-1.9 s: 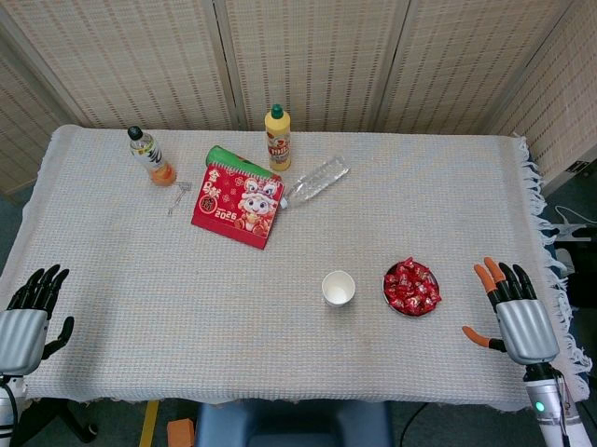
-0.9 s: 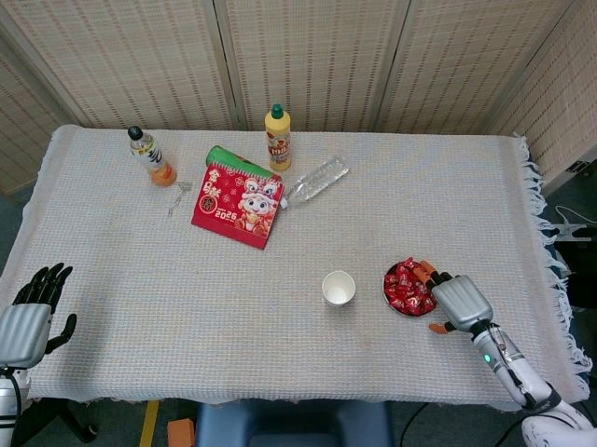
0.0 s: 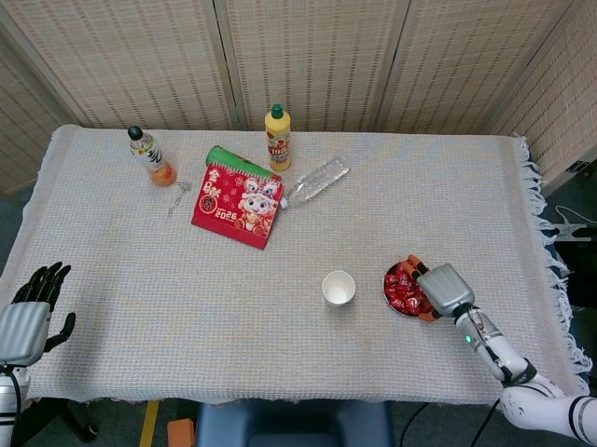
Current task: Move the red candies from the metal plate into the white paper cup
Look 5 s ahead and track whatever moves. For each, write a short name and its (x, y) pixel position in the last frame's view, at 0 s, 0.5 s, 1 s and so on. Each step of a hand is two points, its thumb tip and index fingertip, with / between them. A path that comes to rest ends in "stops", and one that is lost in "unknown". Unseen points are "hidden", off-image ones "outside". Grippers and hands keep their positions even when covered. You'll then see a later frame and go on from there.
red wrapped candy: (407, 267) (405, 270) (405, 275) (406, 281) hidden hidden hidden hidden hidden hidden hidden
red wrapped candy: (412, 305) (412, 305) (412, 305) (411, 305) (410, 306) (411, 308) (414, 310) (418, 312) (420, 312) stops
red wrapped candy: (425, 305) (425, 305) (425, 305) hidden hidden (418, 313) (424, 315) hidden hidden hidden (437, 314)
right robot hand: (420, 316)/(404, 264) (417, 316)/(399, 264) (419, 316)/(403, 268) (415, 309)/(403, 273) (415, 304)/(404, 277) (415, 301)/(407, 281) (415, 299)/(408, 283) (414, 297)/(407, 284) (411, 294)/(405, 282) (405, 287)/(395, 273) (361, 284)/(349, 268)

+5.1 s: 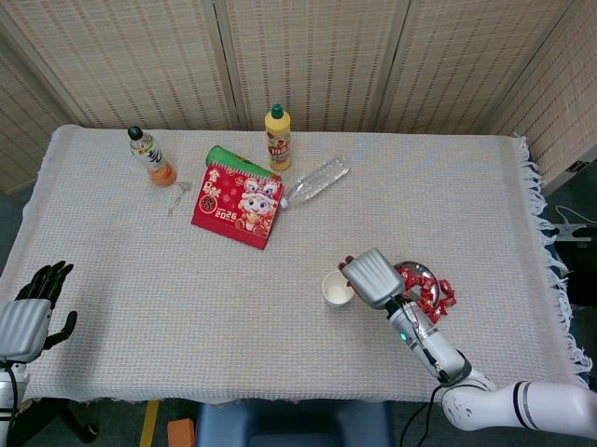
red wrapped candy: hidden hidden hidden (357, 298) (357, 298) (357, 298) (357, 299) (357, 301) (361, 298) (359, 289) (338, 290)
right robot hand: (352, 284)/(340, 267) (346, 290)/(333, 271) (345, 291)/(321, 259) (360, 287)/(334, 250) (390, 295)/(370, 264) (381, 299)/(368, 279) (366, 299)/(356, 284) (358, 302)/(352, 290) (362, 298)/(356, 287) (361, 291)/(354, 278) (344, 290)/(333, 272)

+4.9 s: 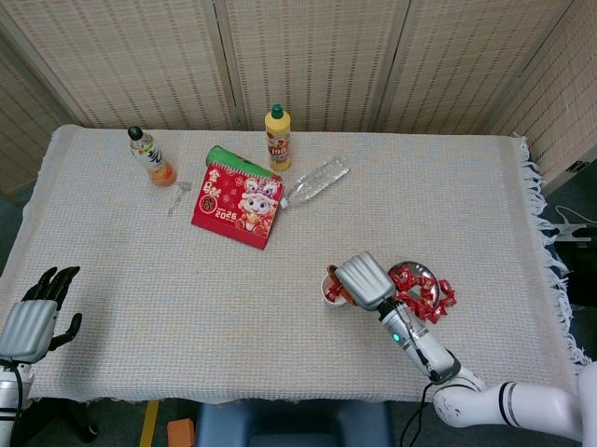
red wrapped candy: (397, 300) hidden (397, 300) (397, 300) (396, 300) (399, 299) (403, 301) (408, 305) (411, 310) (410, 311) (404, 307)
right robot hand: (340, 291)/(332, 277) (358, 289)/(336, 252) (404, 319)/(375, 276) (412, 318)/(385, 277) (408, 318)/(381, 274) (411, 315)/(388, 279) (413, 313)/(396, 283) (411, 310)/(400, 288) (411, 308)/(401, 292) (409, 307)/(400, 292) (404, 306)/(396, 289)

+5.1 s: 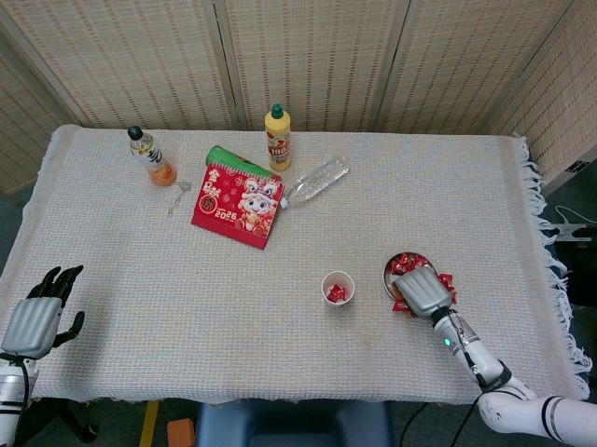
red wrapped candy: (403, 306) (370, 295) (346, 295) (340, 293) stops
right robot hand: (403, 306)/(396, 288) (371, 299)/(363, 281) (347, 300)/(338, 282) (340, 299)/(330, 281) (341, 299)/(331, 281) (341, 298)/(331, 275) (346, 295)/(334, 264) (350, 295)/(330, 250) (348, 291)/(321, 248) (371, 284)/(347, 238) (413, 295)/(394, 258)

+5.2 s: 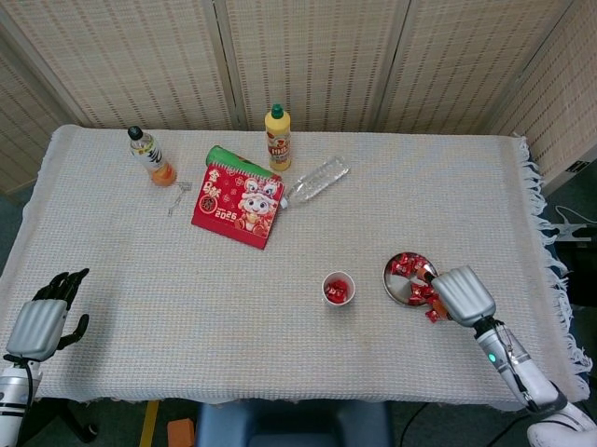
red wrapped candy: (435, 302) (435, 302) (435, 302) (434, 303) (434, 303) (402, 285) (350, 282) (337, 285) stops
right robot hand: (435, 304)/(419, 275) (447, 319)/(434, 291) (445, 319)/(436, 294) (440, 314)/(431, 295) (437, 309)/(430, 296) (404, 293)/(400, 277) (352, 287)/(345, 277) (357, 289)/(346, 271) (396, 296)/(381, 270) (438, 318)/(428, 298) (447, 323)/(438, 302)

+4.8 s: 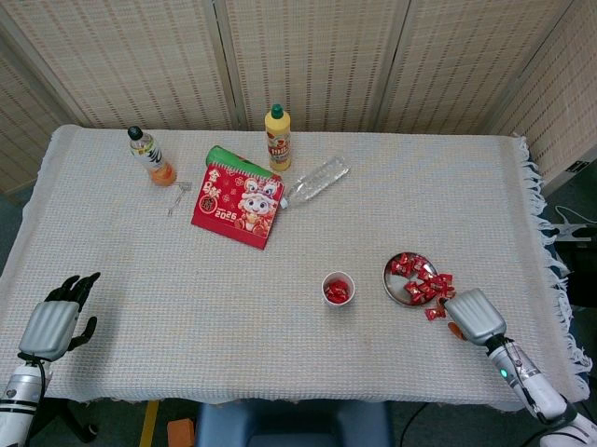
red wrapped candy: (435, 313) (435, 313) (433, 314) (432, 317) (423, 313) (385, 293) (344, 285) (337, 289) stops
right robot hand: (450, 324)/(440, 303) (442, 320)/(434, 302) (439, 320)/(431, 304) (436, 320)/(429, 307) (428, 317)/(421, 304) (389, 298)/(384, 286) (349, 290)/(342, 278) (344, 288)/(329, 265) (390, 287)/(377, 260) (463, 302)/(455, 281) (458, 304)/(451, 285)

